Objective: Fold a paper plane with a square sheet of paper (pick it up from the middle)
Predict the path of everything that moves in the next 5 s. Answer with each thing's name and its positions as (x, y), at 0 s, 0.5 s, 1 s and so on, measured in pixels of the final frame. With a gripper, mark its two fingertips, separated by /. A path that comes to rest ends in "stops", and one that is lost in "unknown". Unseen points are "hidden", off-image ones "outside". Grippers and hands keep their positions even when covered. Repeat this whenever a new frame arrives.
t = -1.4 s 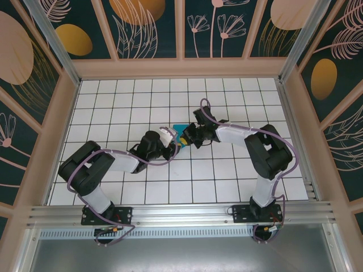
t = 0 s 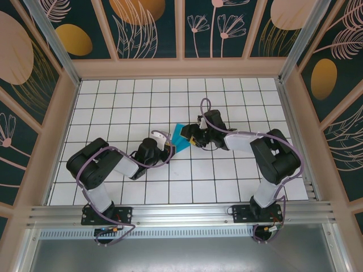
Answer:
turquoise folded paper: (181, 139) (181, 139) (181, 139) (181, 139) (186, 141) (194, 143) (195, 142) stops
robot's left gripper: (174, 146)/(175, 147) (174, 146)/(176, 146) (173, 145)/(178, 146) (174, 143)/(179, 145) (178, 143)/(179, 144) (186, 145)/(187, 146) (188, 147)/(190, 148) (189, 145)/(192, 145) (184, 145)/(189, 147) (180, 146)/(185, 150) (183, 143)/(187, 148)
robot's right gripper: (181, 134)/(187, 139) (182, 136)/(186, 139) (181, 135)/(184, 138) (180, 135)/(183, 138) (187, 131)/(191, 134) (198, 132)/(203, 136) (194, 140)/(199, 144) stops

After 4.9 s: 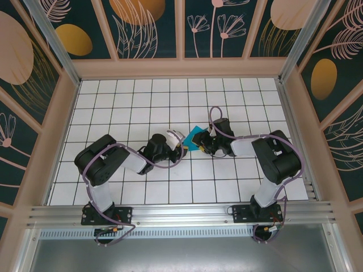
robot's left gripper: (183, 143)/(187, 148) (184, 146)/(186, 148) (187, 147)/(188, 148) (192, 146)/(193, 146) (193, 147)/(193, 147) (193, 147)/(193, 147) (193, 145)/(196, 145) (194, 145)/(197, 145) (188, 141)/(192, 141) (191, 141)/(194, 141) (193, 140)/(195, 140)

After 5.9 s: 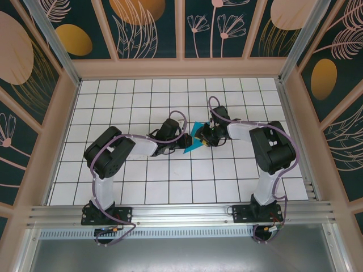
robot's right gripper: (197, 139)/(202, 142) (197, 139)/(202, 142) (198, 137)/(203, 141) (199, 129)/(206, 133) (196, 129)/(206, 135) (198, 131)/(207, 135) (199, 131)/(207, 135) stops

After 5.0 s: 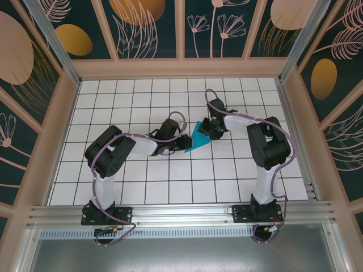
robot's right gripper: (201, 133)/(207, 136) (200, 132)/(207, 136) (200, 132)/(207, 136) (200, 128)/(207, 131) (199, 133)/(200, 134) (195, 139)/(196, 140) (194, 139)/(195, 139) (196, 137)/(196, 138) (198, 135)/(198, 135) (202, 128)/(203, 128) (199, 124)/(199, 124)

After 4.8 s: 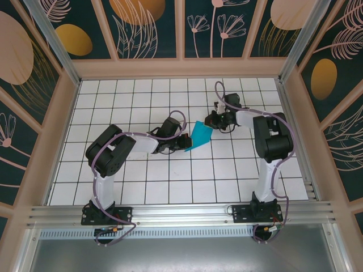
robot's left gripper: (191, 144)/(191, 144) (191, 144)/(191, 144) (190, 144)/(191, 144) (190, 144)/(191, 144) (190, 144)/(190, 144) (190, 144)/(190, 144) (195, 137)/(196, 137) (194, 144)/(194, 144) (191, 146)/(192, 146) (189, 149)/(189, 149) (185, 153)/(186, 153)
robot's right gripper: (204, 124)/(204, 124) (197, 134)/(197, 134) (204, 129)/(204, 129) (215, 120)/(215, 120) (196, 131)/(196, 131) (197, 137)/(197, 137) stops

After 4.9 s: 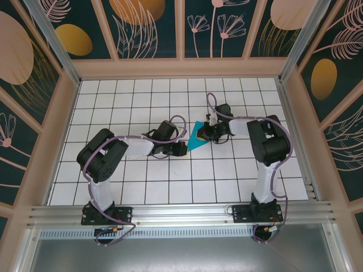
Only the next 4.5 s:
robot's left gripper: (186, 152)/(187, 152) (185, 148)/(186, 148) (190, 145)/(191, 145) (190, 146)/(190, 146) (190, 146)/(190, 146) (188, 147)/(189, 147) (188, 147)/(189, 147) (188, 147)/(189, 147) (192, 131)/(193, 130) (189, 132)/(190, 132)
robot's right gripper: (197, 137)/(197, 138) (197, 137)/(197, 137) (197, 137)/(197, 137) (194, 138)/(194, 138) (192, 141)/(192, 141) (195, 136)/(195, 136) (204, 123)/(204, 123) (212, 115)/(216, 117) (203, 123)/(208, 128) (199, 127)/(204, 131)

